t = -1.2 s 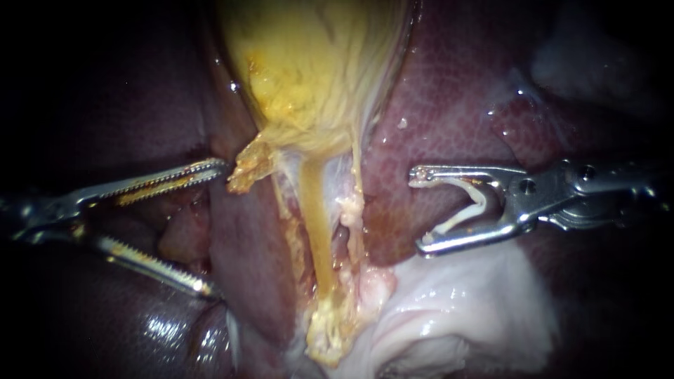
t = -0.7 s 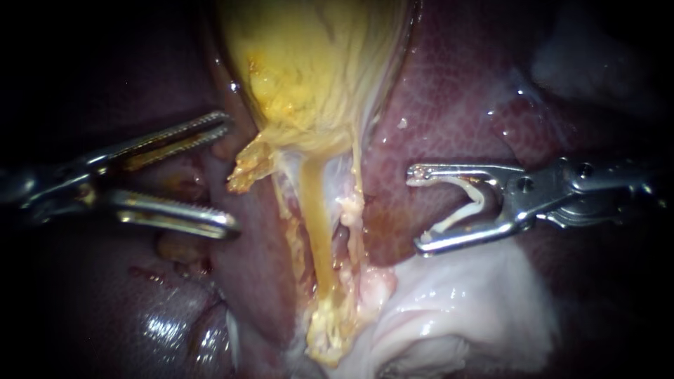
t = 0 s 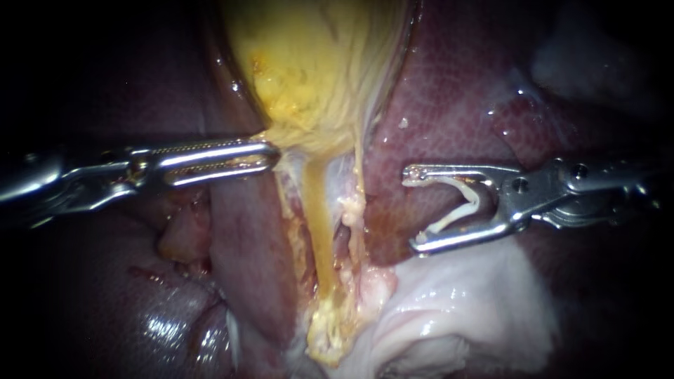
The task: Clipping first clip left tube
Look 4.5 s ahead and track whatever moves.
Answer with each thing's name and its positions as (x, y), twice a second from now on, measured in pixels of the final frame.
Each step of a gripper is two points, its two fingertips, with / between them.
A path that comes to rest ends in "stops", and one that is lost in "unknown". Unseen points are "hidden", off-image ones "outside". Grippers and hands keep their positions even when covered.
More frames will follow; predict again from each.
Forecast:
white surgical clip: (445, 204) (429, 220) (354, 264) (325, 273) (327, 276) (335, 258) (323, 273) (313, 310) (301, 319) (300, 311)
yellow gallbladder with duct: (315, 101) (299, 100) (298, 100) (298, 103) (298, 102) (298, 103) (298, 104) (301, 103) stops
left gripper: (274, 145)/(277, 157) (226, 135)/(229, 147) (222, 138)/(224, 151) (223, 145)/(225, 158) (224, 142)/(226, 155) (225, 148)/(227, 160) (228, 146)/(230, 159) (232, 135)/(234, 148) (244, 135)/(246, 147) (245, 138)/(247, 151)
right gripper: (403, 174)/(412, 248) (386, 189)/(397, 263) (316, 239)/(327, 302) (301, 246)/(295, 308) (298, 252)/(301, 313) (306, 237)/(312, 292) (295, 250)/(301, 308) (278, 293)/(298, 345) (265, 313)/(281, 345) (265, 315)/(270, 323)

